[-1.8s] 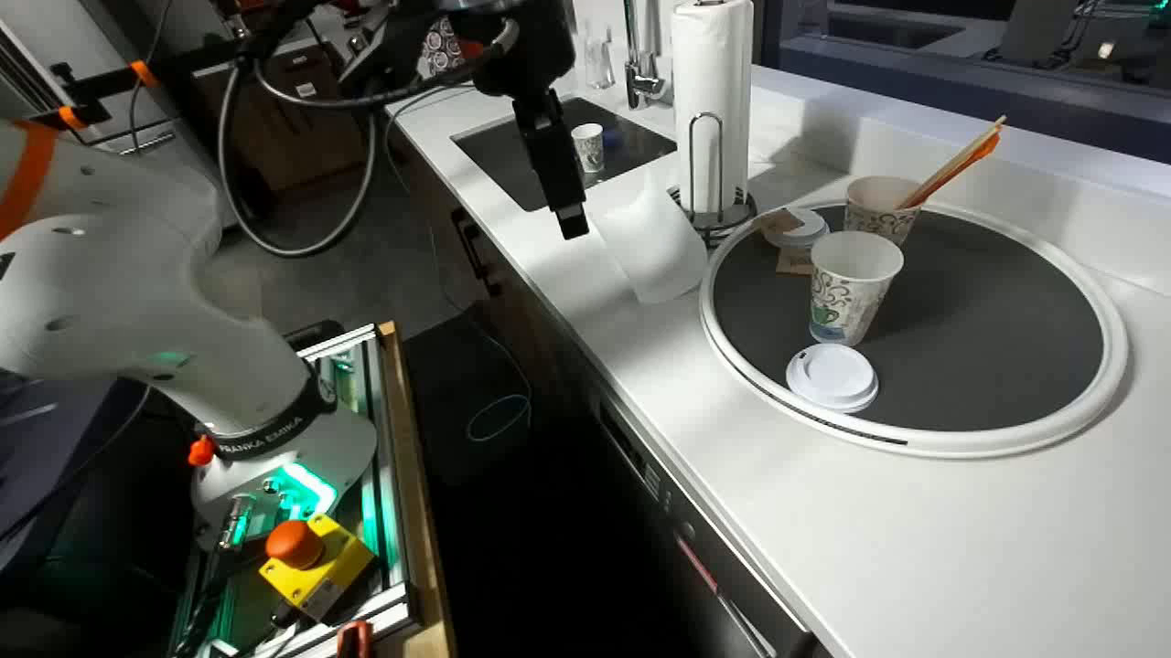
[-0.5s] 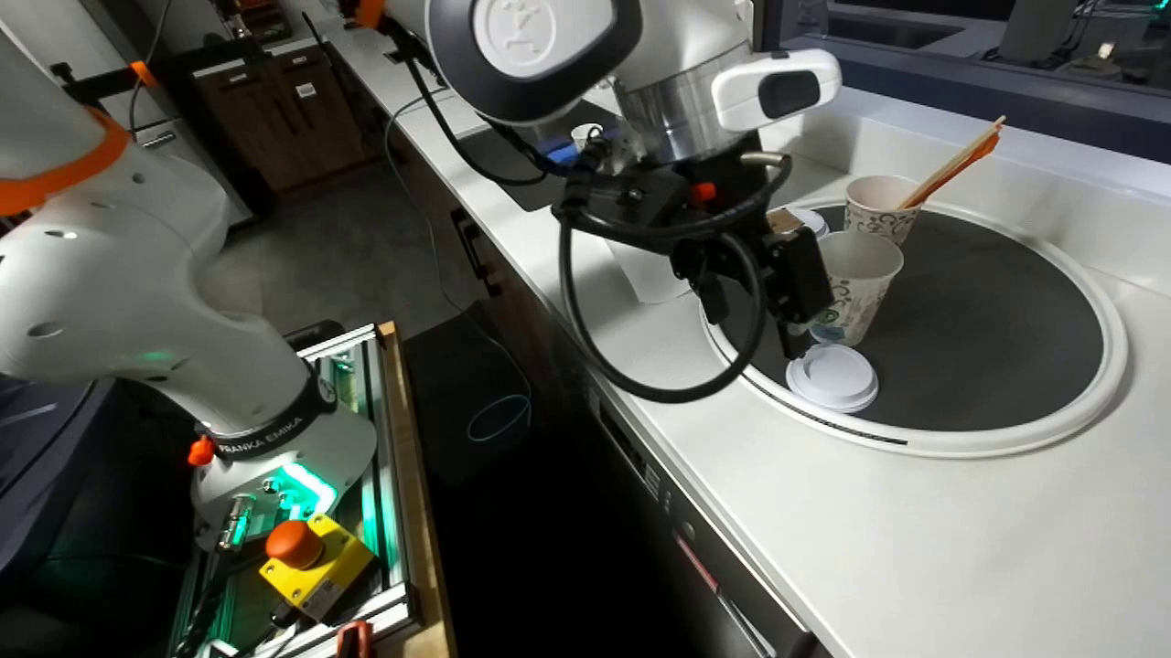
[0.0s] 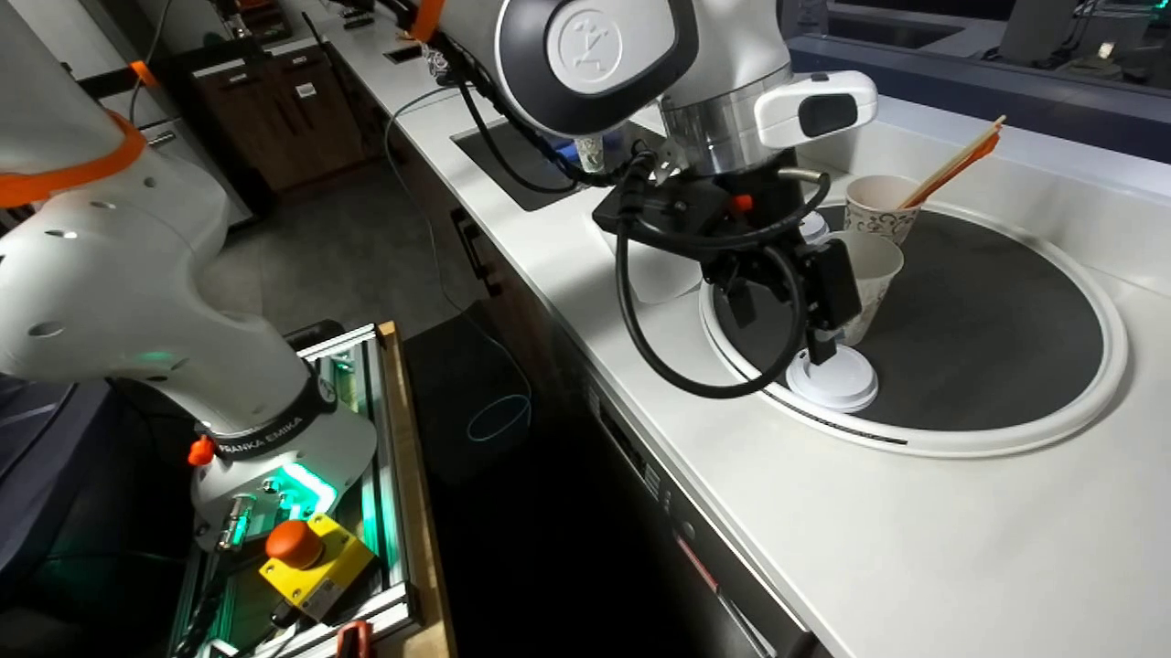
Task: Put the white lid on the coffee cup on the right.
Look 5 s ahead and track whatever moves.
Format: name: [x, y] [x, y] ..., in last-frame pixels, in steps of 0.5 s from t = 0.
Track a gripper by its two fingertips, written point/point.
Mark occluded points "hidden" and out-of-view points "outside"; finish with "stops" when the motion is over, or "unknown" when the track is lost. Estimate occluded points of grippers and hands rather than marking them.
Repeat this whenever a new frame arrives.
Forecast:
white plastic lid: [832, 377] [832, 377] [832, 377] [832, 377] [833, 377] [835, 379] [839, 378] [869, 335] [879, 292] [874, 256] [869, 219]
gripper: [822, 358]/[749, 326] [832, 310]/[765, 285] [801, 345]/[745, 313] [821, 357]/[768, 325] [823, 359]/[784, 336] [814, 358]/[808, 354] [819, 352]/[812, 348] [825, 341]/[817, 338] [856, 187]/[846, 189] [833, 180]/[824, 181] [839, 207]/[831, 207]

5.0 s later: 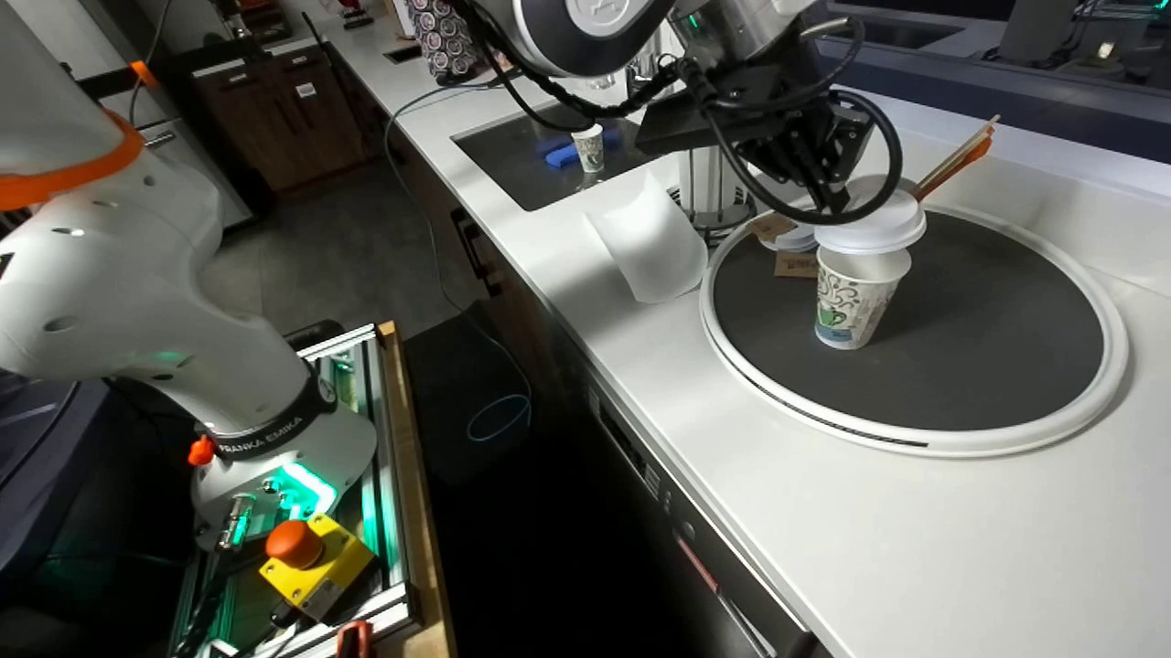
white plastic lid: [869, 219] [868, 234] [868, 247] [870, 246] [869, 245] [863, 245] [861, 246] [860, 248] [860, 250] [871, 248] [874, 247]
gripper: [839, 207]/[831, 207] [839, 221]/[832, 220] [845, 234]/[838, 233] [848, 231]/[841, 230] [848, 227]/[840, 226] [839, 230]/[832, 229] [842, 237]/[834, 236] [840, 236]/[832, 235] [836, 234]/[828, 233] [842, 235]/[835, 234] [852, 236]/[844, 235]

